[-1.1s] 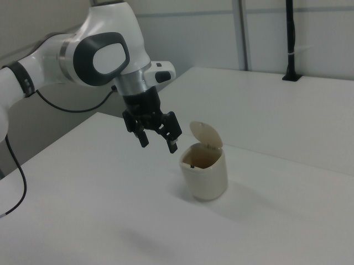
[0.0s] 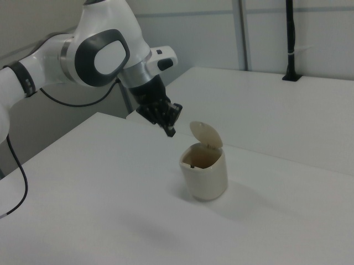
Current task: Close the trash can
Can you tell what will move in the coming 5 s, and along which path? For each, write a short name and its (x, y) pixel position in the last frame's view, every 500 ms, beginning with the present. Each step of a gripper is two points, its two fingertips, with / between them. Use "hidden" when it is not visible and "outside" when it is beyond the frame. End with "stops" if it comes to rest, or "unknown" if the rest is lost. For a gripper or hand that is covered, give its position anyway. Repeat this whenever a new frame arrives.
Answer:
small white trash can: (205, 166) (205, 166) (206, 165) (206, 165) (206, 165) (206, 165) (206, 167) (206, 170) (206, 171) stops
gripper: (173, 135)/(173, 135) (197, 107)/(197, 107) (208, 122)/(208, 122) (205, 127)/(205, 127) (200, 108)/(200, 108) (209, 113)/(209, 113) (205, 131)/(205, 131) (200, 157)/(200, 157) (200, 161)/(200, 161) (164, 160)/(163, 159) (157, 162)/(150, 159)

